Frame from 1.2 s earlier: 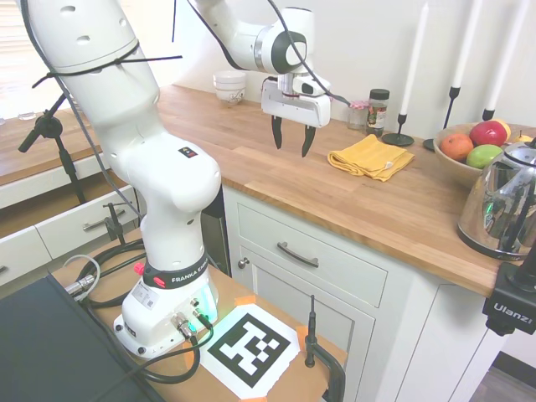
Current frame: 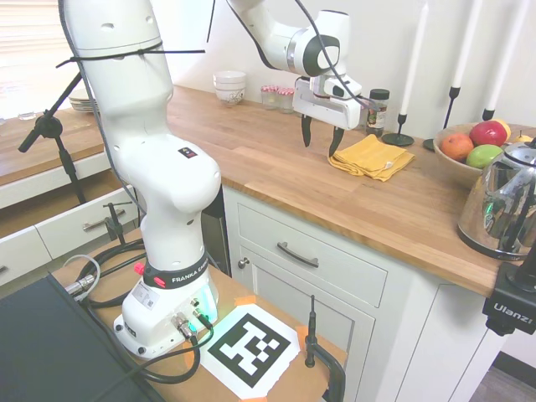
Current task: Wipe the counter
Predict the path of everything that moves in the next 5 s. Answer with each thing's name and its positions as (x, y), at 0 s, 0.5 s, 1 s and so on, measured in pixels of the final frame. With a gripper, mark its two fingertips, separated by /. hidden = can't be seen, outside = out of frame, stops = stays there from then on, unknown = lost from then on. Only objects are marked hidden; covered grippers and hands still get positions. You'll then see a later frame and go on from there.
yellow cloth: (372, 157) (372, 157) (372, 157) (372, 157) (372, 157) (372, 158) (373, 158) (373, 158) (373, 157) (346, 149) (320, 141)
gripper: (331, 153)/(310, 143) (355, 148)/(334, 138) (373, 145)/(350, 135) (381, 155)/(358, 144) (380, 168)/(358, 158) (381, 169)/(359, 157) (378, 167)/(364, 160) (371, 164)/(365, 161) (368, 163)/(366, 162) (344, 153)/(343, 153) (314, 144)/(313, 143)

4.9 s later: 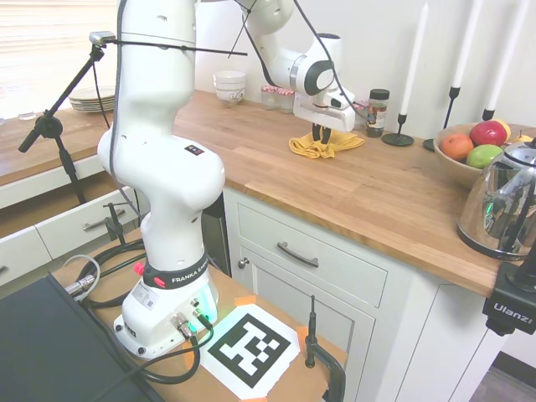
yellow cloth: (325, 142) (301, 138) (277, 133) (276, 132) (293, 134) (327, 142) (353, 150) (362, 154) (366, 155) stops
gripper: (320, 146)/(319, 145) (293, 139)/(292, 139) (271, 135)/(269, 134) (268, 134)/(267, 134) (295, 138)/(294, 138) (330, 147)/(328, 146) (352, 156)/(350, 155) (359, 159)/(357, 158) (363, 161)/(362, 160) (370, 165)/(362, 160) (375, 169)/(357, 161)

